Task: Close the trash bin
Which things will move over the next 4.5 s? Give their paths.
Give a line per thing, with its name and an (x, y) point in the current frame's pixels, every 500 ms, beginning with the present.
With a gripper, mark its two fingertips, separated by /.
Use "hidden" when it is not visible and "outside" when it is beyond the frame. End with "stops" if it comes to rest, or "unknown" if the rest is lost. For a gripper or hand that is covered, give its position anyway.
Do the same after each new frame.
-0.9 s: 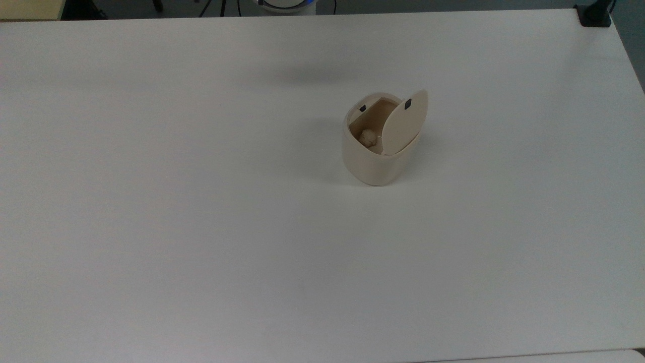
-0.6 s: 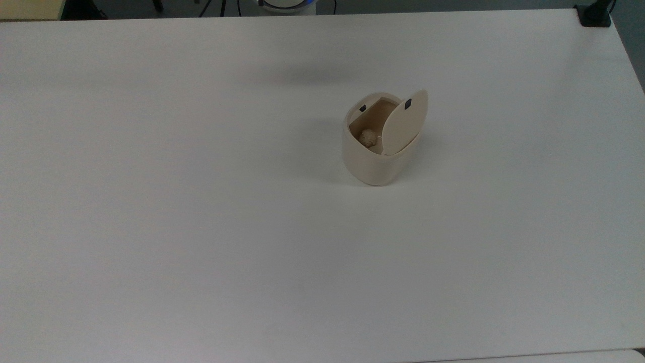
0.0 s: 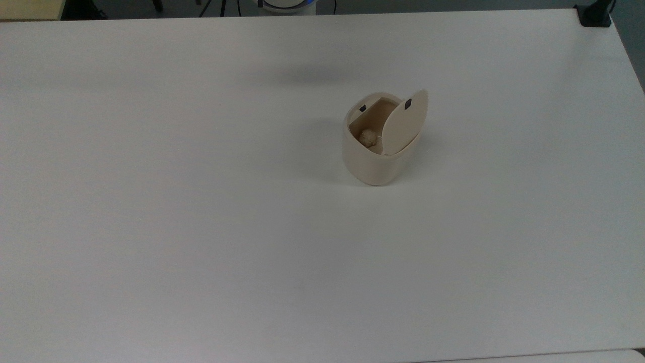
beige trash bin lid: (405, 123) (405, 123) (405, 123) (405, 123) (405, 123) (405, 123) (400, 122) (388, 124) stops
gripper: (201, 1)/(257, 4) (227, 11)/(238, 11) (243, 20)/(244, 20) (324, 74)/(324, 74) (395, 113)/(396, 113) (429, 115)/(429, 115) (408, 106)/(408, 106) (373, 113)/(373, 113) (365, 126)/(366, 126) (341, 106)/(341, 106)

